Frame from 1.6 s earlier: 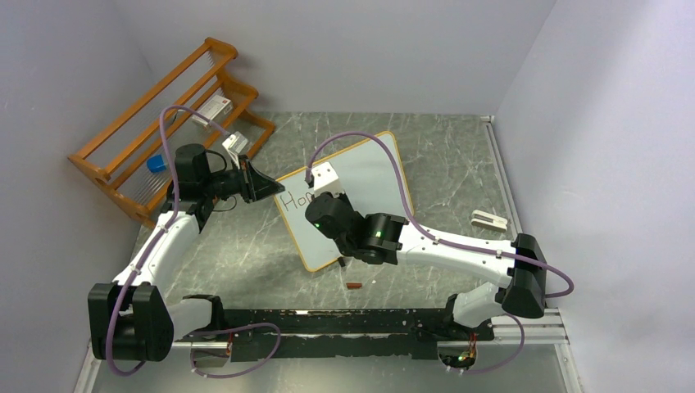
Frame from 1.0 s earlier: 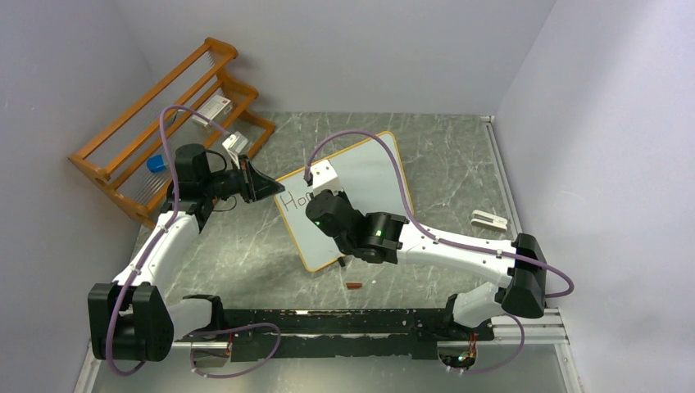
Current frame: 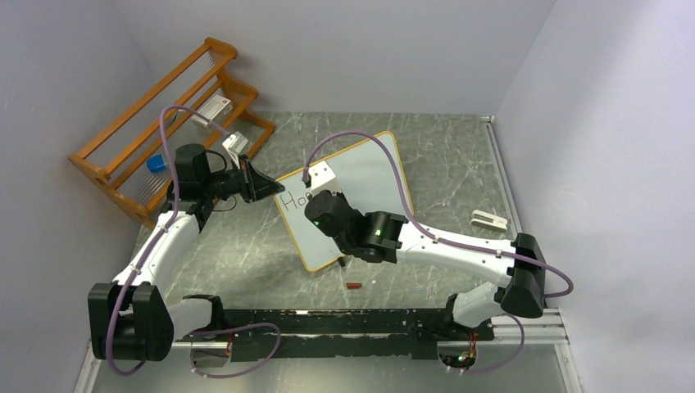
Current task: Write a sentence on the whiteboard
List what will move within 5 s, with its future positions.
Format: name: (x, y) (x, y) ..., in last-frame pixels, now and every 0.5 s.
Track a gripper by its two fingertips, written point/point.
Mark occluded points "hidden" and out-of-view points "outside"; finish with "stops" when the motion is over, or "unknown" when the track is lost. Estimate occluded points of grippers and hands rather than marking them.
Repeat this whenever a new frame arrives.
robot's right gripper: (324, 206)/(327, 204) (325, 208)/(328, 206) (327, 209)/(330, 207) (329, 207)/(332, 205) (333, 208)/(336, 206) (342, 200)/(345, 198) (341, 195)/(344, 194) (341, 192)/(344, 190) (340, 189)/(343, 188) (337, 189)/(340, 187) (340, 194)/(343, 192)

